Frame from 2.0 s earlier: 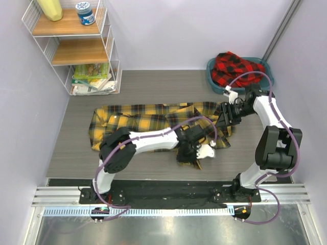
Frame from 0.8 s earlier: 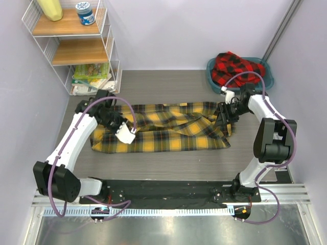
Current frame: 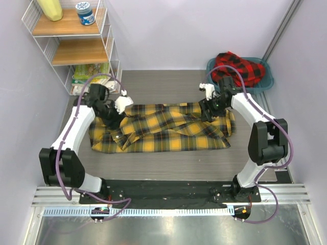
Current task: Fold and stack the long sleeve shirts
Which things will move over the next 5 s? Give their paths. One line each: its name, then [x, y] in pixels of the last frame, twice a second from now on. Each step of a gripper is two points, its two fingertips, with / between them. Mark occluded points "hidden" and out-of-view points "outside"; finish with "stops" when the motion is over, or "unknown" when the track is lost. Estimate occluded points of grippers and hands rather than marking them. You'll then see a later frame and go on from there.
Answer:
yellow plaid shirt: [160, 128] [160, 128] [160, 128] [160, 128] [160, 128] [161, 128] [162, 128] [166, 128] [168, 128] [168, 128] [162, 128]
robot's left gripper: [116, 121]/[120, 127] [124, 138]/[128, 144] [122, 130]/[122, 130] [111, 136]/[111, 136] [108, 126]/[111, 133] [117, 127]/[121, 135] [126, 137]/[126, 137] [128, 125]/[131, 131] [130, 132]/[132, 135] [133, 123]/[134, 124] [115, 123]/[122, 131]
robot's right gripper: [202, 121]/[209, 117] [190, 121]/[197, 115] [193, 123]/[197, 119] [193, 130]/[198, 125] [194, 130]/[201, 123] [197, 136]/[202, 131] [207, 130]/[207, 130] [211, 127]/[211, 127] [205, 127]/[210, 125] [198, 122]/[202, 120] [189, 127]/[191, 127]

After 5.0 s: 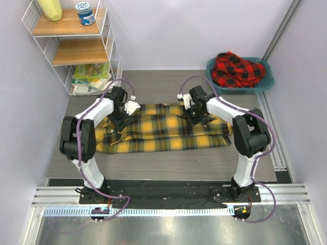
yellow plaid shirt: [162, 128] [155, 133] [144, 129] [141, 126] [142, 126] [142, 126] [144, 127] [161, 136] [163, 137] [163, 137] [169, 137]
robot's left gripper: [115, 123]/[122, 131] [112, 137]/[115, 144] [105, 154]/[108, 162] [116, 127]/[124, 139] [118, 130]/[124, 141] [118, 133]/[124, 145] [120, 141]/[123, 147] [158, 154]/[159, 159] [137, 119]/[148, 133] [136, 127]/[145, 136] [142, 149]/[146, 158]
robot's right gripper: [189, 128]/[191, 127] [189, 130]/[191, 129] [170, 112]/[171, 110] [177, 91]/[182, 88] [186, 108]/[187, 108] [185, 95]/[186, 95] [186, 96]/[187, 96] [190, 90]/[191, 90] [187, 88]/[189, 87] [181, 102]/[184, 101] [179, 108]/[181, 107]

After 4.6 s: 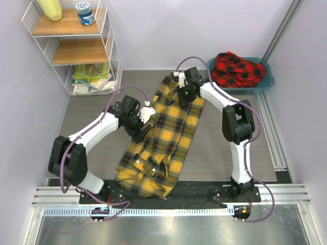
yellow plaid shirt: [163, 137] [170, 137] [175, 136] stops
robot's left gripper: [136, 131]/[143, 141] [147, 151]/[150, 160] [148, 144]/[155, 154] [146, 121]/[155, 120] [141, 115]/[149, 108] [140, 115]/[148, 107] [142, 116]/[151, 107] [142, 116]/[151, 107] [150, 115]/[158, 105] [168, 118]/[174, 107] [171, 112]/[176, 101]
robot's right gripper: [180, 105]/[183, 104] [179, 107]/[181, 106] [177, 103]/[181, 100] [165, 114]/[171, 112] [162, 124]/[168, 121] [167, 124]/[168, 123] [161, 127]/[166, 123] [166, 127]/[166, 127] [173, 117]/[173, 117] [179, 118]/[179, 118] [188, 118]/[188, 118]

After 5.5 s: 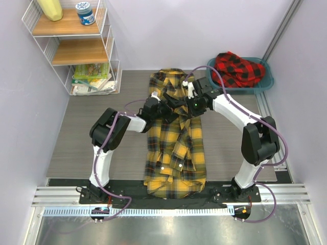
robot's left gripper: [179, 114]/[184, 102] [171, 108]/[175, 96] [169, 109]/[173, 97] [168, 113]/[173, 101] [148, 104]/[160, 100] [175, 152]/[176, 164] [178, 160]/[177, 172] [183, 165]/[183, 165] [172, 143]/[175, 154] [150, 124]/[155, 127] [146, 113]/[152, 116]
robot's right gripper: [190, 117]/[190, 117] [188, 118]/[188, 118] [183, 118]/[183, 118] [176, 123]/[178, 122] [189, 118]/[195, 117] [195, 135]/[199, 136] [196, 138]/[199, 139] [197, 138]/[199, 139] [201, 127]/[206, 126] [192, 125]/[196, 123] [189, 113]/[194, 111]

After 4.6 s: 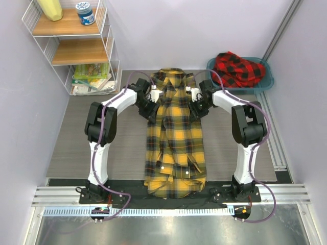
yellow plaid shirt: [175, 136] [173, 130] [173, 130] [173, 130] [173, 130] [173, 132] [172, 132] [171, 125] [171, 117] [172, 114] [171, 111]
robot's left gripper: [151, 120]/[155, 122] [142, 107]/[152, 114] [145, 139]/[142, 158] [149, 164]/[140, 181] [154, 168]/[145, 183] [153, 177]/[151, 180] [158, 178]/[158, 178] [156, 159]/[156, 159] [158, 132]/[158, 132] [156, 123]/[156, 123] [157, 119]/[157, 119]
robot's right gripper: [191, 122]/[195, 120] [189, 107]/[199, 101] [200, 148]/[201, 128] [213, 183]/[203, 168] [206, 182]/[196, 168] [195, 179]/[195, 179] [195, 171]/[195, 171] [194, 163]/[194, 163] [194, 137]/[194, 137] [193, 126]/[193, 126] [192, 124]/[192, 124]

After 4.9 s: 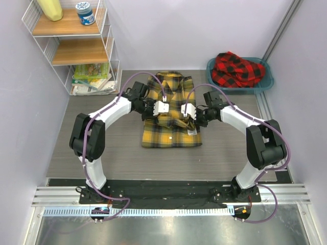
yellow plaid shirt: [171, 111] [171, 111] [171, 111] [170, 111] [170, 111] [170, 111] [170, 111] [170, 111] [169, 113] [167, 114] [165, 116]
robot's left gripper: [157, 119]/[157, 119] [153, 103]/[155, 112] [142, 100]/[151, 106] [151, 129]/[157, 126] [144, 131]/[151, 128] [138, 142]/[146, 138] [141, 141]/[148, 137] [144, 143]/[149, 139] [147, 146]/[148, 145] [143, 149]/[143, 149] [127, 136]/[134, 131]
robot's right gripper: [192, 124]/[192, 124] [193, 119]/[197, 107] [196, 105]/[202, 103] [185, 131]/[189, 132] [190, 127]/[196, 128] [192, 140]/[201, 143] [189, 138]/[196, 139] [191, 141]/[196, 143] [192, 147]/[195, 148] [192, 149]/[192, 149] [195, 137]/[204, 139]

